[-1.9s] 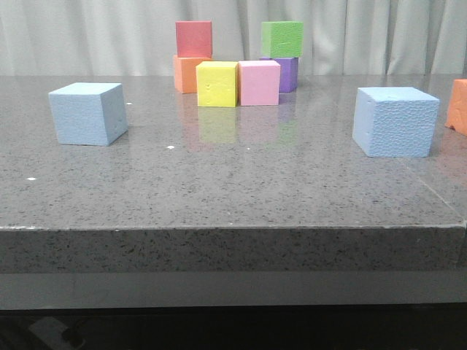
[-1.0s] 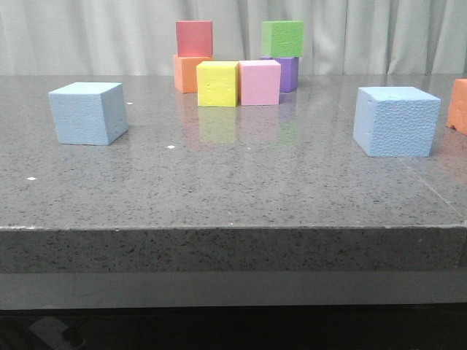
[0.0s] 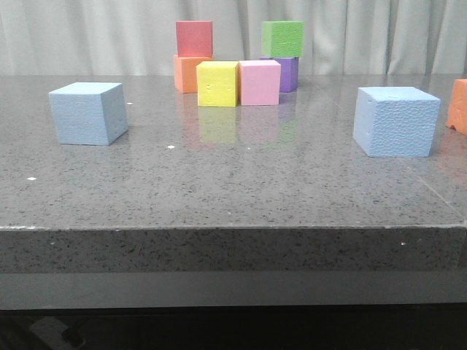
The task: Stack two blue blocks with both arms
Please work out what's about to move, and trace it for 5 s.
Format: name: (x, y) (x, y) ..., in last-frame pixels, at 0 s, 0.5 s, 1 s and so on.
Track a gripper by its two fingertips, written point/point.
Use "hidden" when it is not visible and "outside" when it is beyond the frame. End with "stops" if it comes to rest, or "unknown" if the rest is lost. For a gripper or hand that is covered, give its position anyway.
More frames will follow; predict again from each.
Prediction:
textured light blue block: (396, 121) (396, 121) (396, 121) (396, 121) (396, 121) (396, 121) (396, 121) (396, 121) (383, 118) (321, 100) (260, 116)
robot's right gripper: outside outside outside outside outside (384, 14)/(438, 15) (365, 59)/(423, 61) (354, 106)/(409, 107) (358, 110)/(404, 111) (315, 79)/(360, 81) (224, 103)/(269, 106)

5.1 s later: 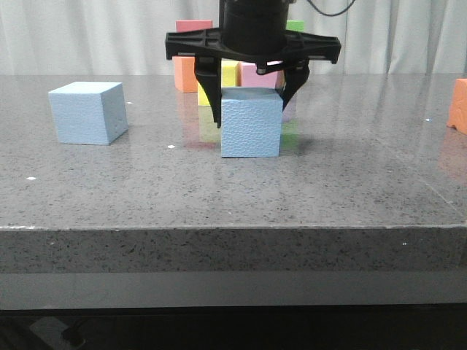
smooth light blue block: (88, 114) (88, 114) (88, 114) (88, 114) (88, 114) (88, 114) (88, 114) (88, 114) (88, 114) (85, 112) (76, 102)
robot's left gripper: outside outside outside outside outside outside outside outside (15, 21)/(66, 27) (71, 85)/(117, 90) (67, 95)/(111, 103)
robot's right gripper: (224, 108)/(268, 111) (215, 103)/(266, 107) (226, 34)/(283, 32) outside outside outside outside stops

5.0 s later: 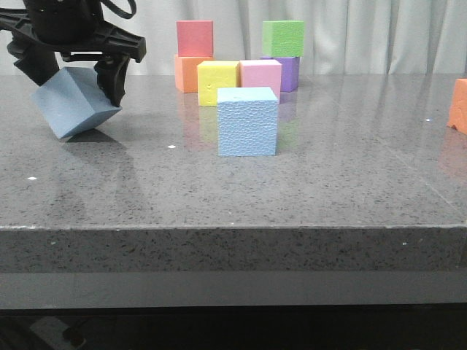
smooth light blue block: (76, 102) (76, 102) (81, 111) (85, 105) (86, 87) (103, 49) (222, 43) (238, 60) (241, 65) (244, 66) (247, 65)
robot's left gripper: (67, 95)/(111, 103) (67, 94)/(110, 103) (69, 64)/(115, 68) (72, 74)/(113, 85) (85, 115)/(120, 119) (93, 49)/(124, 52) (243, 22)/(252, 35) (248, 54)/(252, 71) (255, 51)/(261, 70) (246, 27)/(261, 46) outside

